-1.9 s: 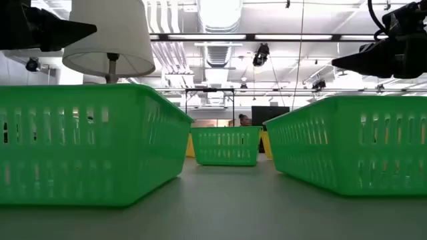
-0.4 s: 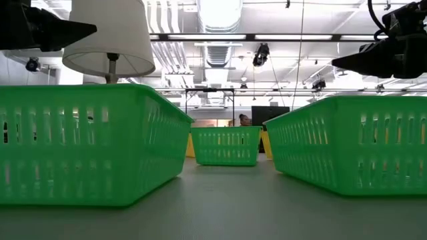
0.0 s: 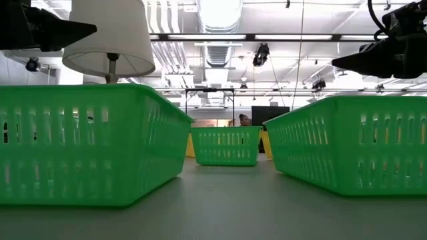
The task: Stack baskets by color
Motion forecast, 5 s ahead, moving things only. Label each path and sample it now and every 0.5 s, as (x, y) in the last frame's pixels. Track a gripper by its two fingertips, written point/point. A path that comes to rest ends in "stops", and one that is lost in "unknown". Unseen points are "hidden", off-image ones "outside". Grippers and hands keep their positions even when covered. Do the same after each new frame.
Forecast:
left gripper: (97, 27)/(95, 31) (97, 27)/(95, 31) (97, 27)/(95, 31) (97, 27)/(95, 31) (97, 27)/(95, 31) (96, 24)/(95, 27) (92, 13)/(93, 18) (78, 2)/(79, 3) (71, 0)/(72, 0) stops
right gripper: (332, 62)/(333, 65) (332, 62)/(333, 65) (332, 62)/(333, 65) (332, 62)/(333, 65) (332, 62)/(333, 65) (331, 63)/(332, 66) (330, 63)/(332, 67) (329, 52)/(330, 55) (324, 52)/(325, 56) (320, 52)/(322, 55) (308, 45)/(310, 49)

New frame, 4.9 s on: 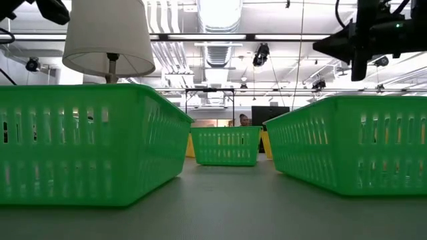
yellow plastic basket: (292, 145) (292, 145) (292, 145) (292, 145) (292, 145) (292, 145) (287, 145) (285, 130) (273, 112) (246, 98) (223, 90)
green plastic basket: (226, 146) (226, 146) (226, 146) (226, 146) (226, 146) (226, 146) (219, 146) (215, 146) stops
right gripper: (313, 45)/(314, 49) (290, 47)/(292, 51) (273, 75)/(276, 78) (282, 99)/(292, 101) (279, 121)/(291, 122) (280, 136)/(291, 137) (283, 139)/(288, 140) (284, 122)/(287, 122) (276, 104)/(279, 103) (257, 91)/(260, 90) (240, 84)/(243, 83)

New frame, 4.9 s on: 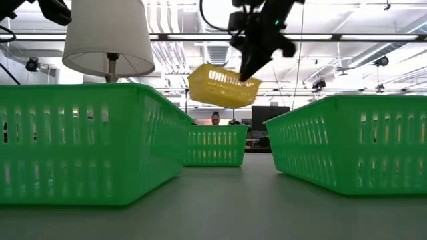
yellow plastic basket: (224, 87) (219, 101) (214, 113) (214, 114) (215, 120) (214, 136) (213, 143) stops
right gripper: (242, 81)/(244, 80) (234, 97)/(237, 95) (228, 109)/(231, 107) (229, 109)/(231, 108) (229, 114)/(232, 113) (227, 127)/(231, 126) (227, 114)/(231, 114) (232, 64)/(235, 67) (254, 52)/(257, 55) (276, 49)/(279, 53) (291, 49)/(293, 54)

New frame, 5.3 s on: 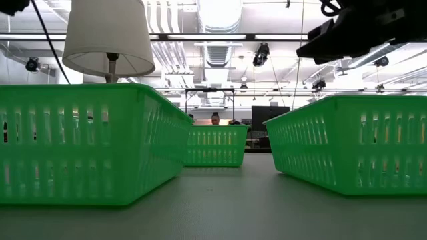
green plastic basket: (213, 146) (213, 146) (213, 146) (213, 146) (213, 146) (213, 136) (214, 111) (216, 85) (195, 52) (159, 13) (108, 26)
left gripper: outside outside (244, 33)/(239, 38) (241, 78)/(235, 82) (248, 106)/(241, 110) (247, 110)/(241, 112) (247, 79)/(241, 81) (246, 48)/(241, 50) outside outside outside
right gripper: (296, 51)/(299, 56) (304, 62)/(308, 67) (313, 74)/(316, 77) (321, 79)/(324, 83) (325, 79)/(328, 83) (325, 79)/(328, 83) (325, 79)/(328, 83) (325, 79)/(328, 83) (326, 83)/(330, 87) (329, 89)/(332, 93) (331, 91)/(334, 95)

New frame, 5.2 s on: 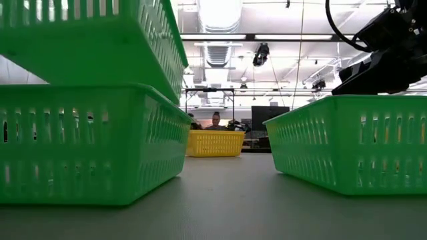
green plastic basket: (85, 37) (82, 60) (78, 75) (77, 123) (77, 135) stops
green plastic basket: (85, 144) (81, 145) (78, 145) stops
left gripper: outside (130, 7)/(127, 3) (139, 3)/(134, 2) (160, 23)/(153, 28) (175, 24)/(168, 29) (188, 18)/(182, 22) (206, 15)/(201, 20) (238, 23)/(233, 29) (234, 21)/(228, 27) (208, 19)/(203, 25) (166, 35)/(160, 37)
right gripper: (332, 91)/(335, 95) (332, 91)/(335, 95) (332, 91)/(335, 95) (330, 88)/(333, 92) (329, 84)/(332, 88) (328, 81)/(332, 85) (330, 72)/(335, 81) (342, 48)/(360, 73) (350, 51)/(377, 73) (347, 50)/(365, 72) (346, 48)/(354, 71)

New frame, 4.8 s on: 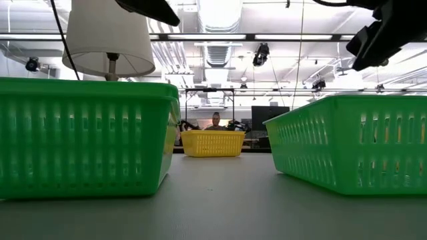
white plastic basket: hidden hidden hidden hidden hidden (149, 93) (200, 49) (235, 25) (248, 28) (249, 25) (249, 22)
left gripper: (179, 21)/(175, 25) (146, 55)/(138, 55) (112, 88)/(101, 85) (95, 111)/(83, 106) (97, 122)/(91, 119) (125, 80)/(120, 79) outside outside outside outside outside
right gripper: (346, 47)/(356, 70) (345, 49)/(352, 72) (343, 51)/(349, 74) (343, 52)/(348, 76) (344, 54)/(350, 81) (345, 56)/(350, 83) outside outside outside outside outside

